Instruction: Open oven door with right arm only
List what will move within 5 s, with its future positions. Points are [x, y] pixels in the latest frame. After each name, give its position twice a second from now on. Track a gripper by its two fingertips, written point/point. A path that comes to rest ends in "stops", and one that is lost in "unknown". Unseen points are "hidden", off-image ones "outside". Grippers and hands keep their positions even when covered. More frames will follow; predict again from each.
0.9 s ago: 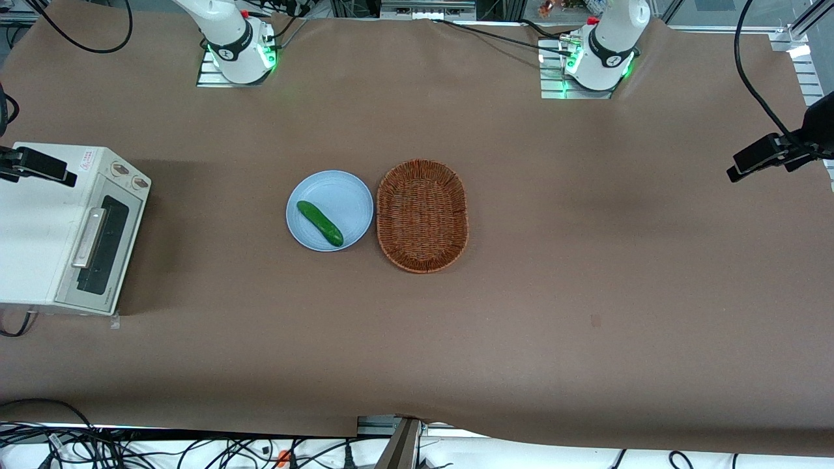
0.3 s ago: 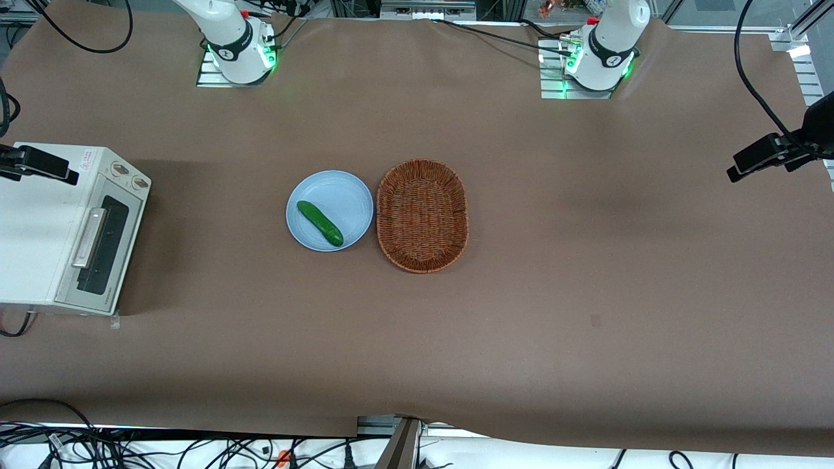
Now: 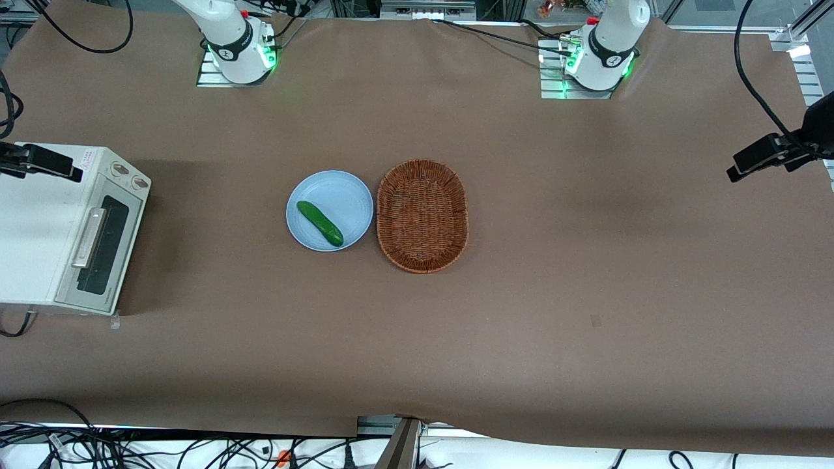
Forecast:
gripper: [28, 173]/[78, 177] [34, 170]/[84, 173] [49, 173]/[98, 176] [96, 185]/[130, 185] [126, 198]/[126, 198] [111, 221]/[111, 221] [92, 222]/[93, 222] [90, 224]/[91, 224] [93, 225]/[93, 225] [96, 225]/[96, 225] [112, 228]/[113, 228]

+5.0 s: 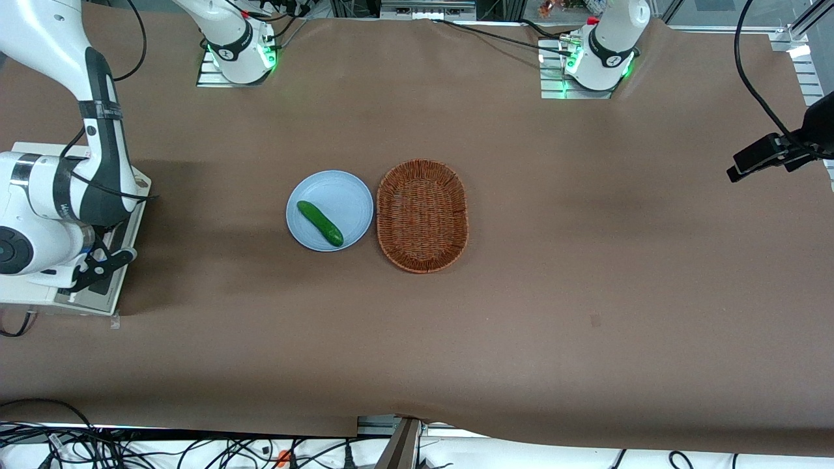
oven door with glass window: [106, 244] [121, 246] [137, 248] [150, 251] [157, 255] stops
gripper: [110, 228]/[110, 227] [139, 233]/[140, 233] [173, 243]/[173, 243] [185, 247]/[186, 247] [195, 251]/[195, 250] [206, 250]/[206, 250] [193, 255]/[197, 254] [131, 242]/[160, 227] [71, 219]/[116, 204] [21, 179]/[71, 176] [20, 172]/[71, 175]

